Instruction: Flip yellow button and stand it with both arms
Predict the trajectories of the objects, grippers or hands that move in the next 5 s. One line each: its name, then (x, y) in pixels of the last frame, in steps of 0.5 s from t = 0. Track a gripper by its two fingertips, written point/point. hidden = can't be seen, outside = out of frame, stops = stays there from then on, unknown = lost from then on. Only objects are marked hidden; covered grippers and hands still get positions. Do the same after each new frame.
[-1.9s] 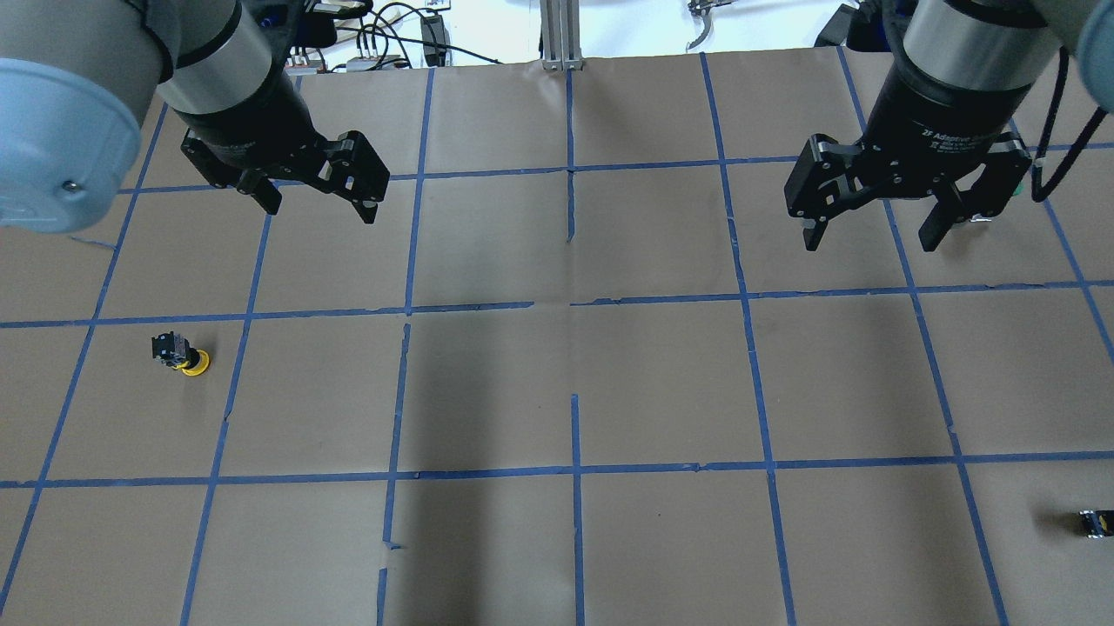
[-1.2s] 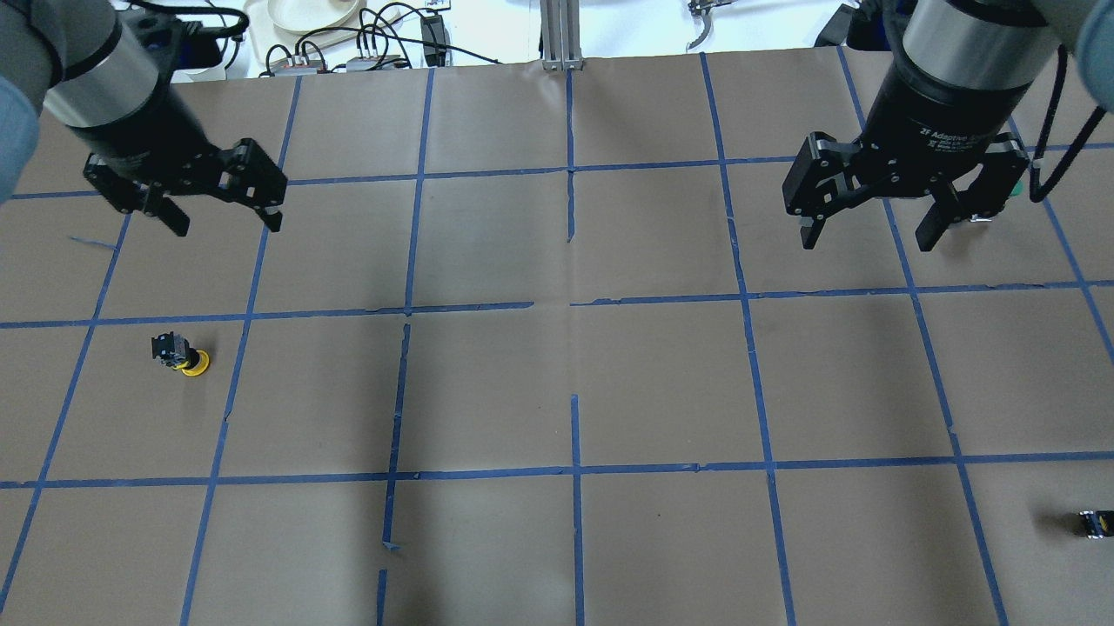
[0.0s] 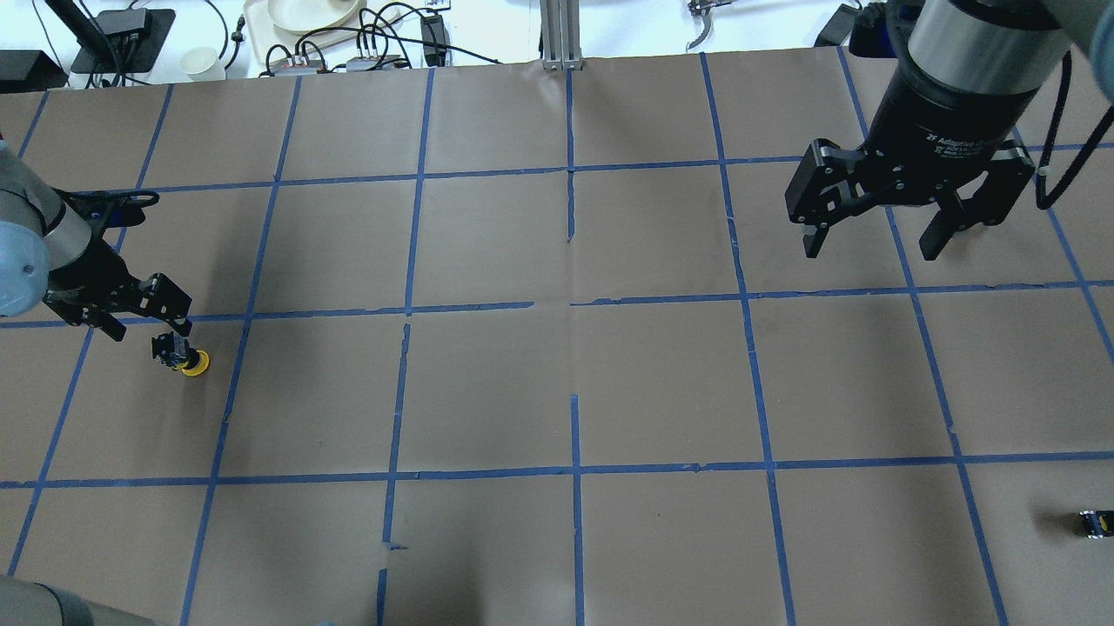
yellow push button: (179, 355) (179, 355) (188, 355) (329, 311) (472, 266) (540, 233) (606, 201) (668, 172) (680, 169) (680, 168) (674, 161)
robot's left gripper: (118, 335)/(180, 330) (136, 351)/(189, 346) (162, 351)/(183, 349) (290, 313)/(306, 307) (452, 275)/(459, 263) (567, 222)/(566, 205) (614, 199)/(609, 182) (645, 190)/(640, 172) (658, 186)/(652, 169) stops
robot's right gripper: (812, 253)/(918, 255) (811, 255)/(916, 257) (810, 255)/(916, 257) (807, 267)/(912, 269) (800, 285)/(905, 292) (737, 216)/(823, 270) (686, 122)/(741, 209) (669, 97)/(716, 188) (673, 97)/(717, 186) (680, 102)/(720, 184) (681, 122)/(707, 176)

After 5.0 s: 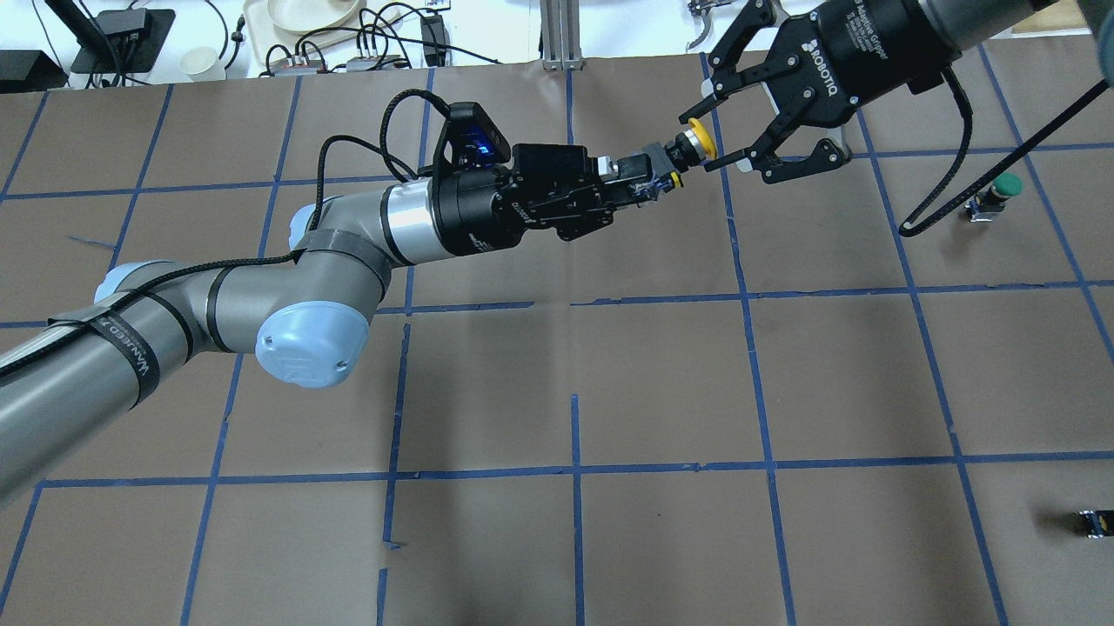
yellow push button: (674, 160) (669, 159) (665, 158) (773, 195) (883, 232) (991, 270) (1062, 305) (1068, 315) (1056, 320) (1049, 325) (1046, 330)
robot's left gripper: (657, 186)/(652, 168) (656, 185)/(650, 167) (649, 194)/(635, 148) (619, 203)/(626, 135) (525, 221)/(581, 166) (363, 245)/(441, 219) (290, 256)/(379, 241) stops
robot's right gripper: (681, 124)/(706, 175) (680, 126)/(699, 168) (681, 124)/(701, 166) (743, 122)/(765, 161) (838, 185)/(873, 203) (974, 239)/(1006, 238) (1047, 282)/(1075, 272) (1051, 291)/(1077, 284) (1039, 291)/(1062, 285) (1039, 301)/(1062, 294) (1036, 305)/(1059, 298)

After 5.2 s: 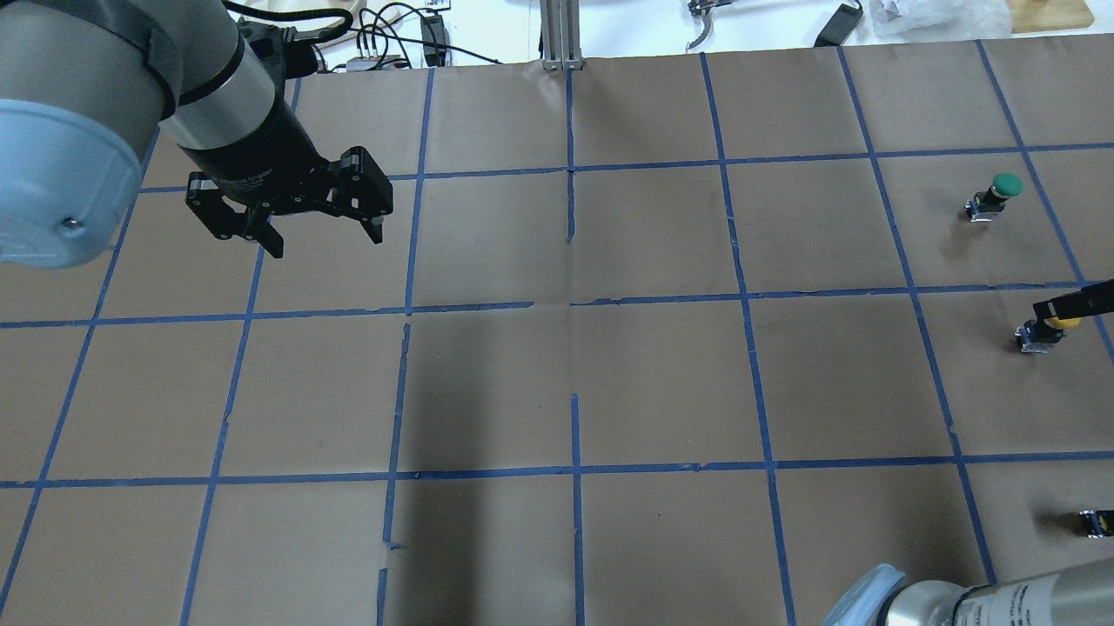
robot's right gripper: (1034, 307)/(1056, 300) (1029, 312)/(1061, 303) (1041, 316)/(1094, 304) (1088, 273)/outside (1077, 187)/outside (1030, 158)/outside (1003, 166)/(1097, 183) (994, 163)/(1090, 182) (903, 201)/(1001, 215) (827, 222)/(926, 220) (812, 234)/(914, 233)

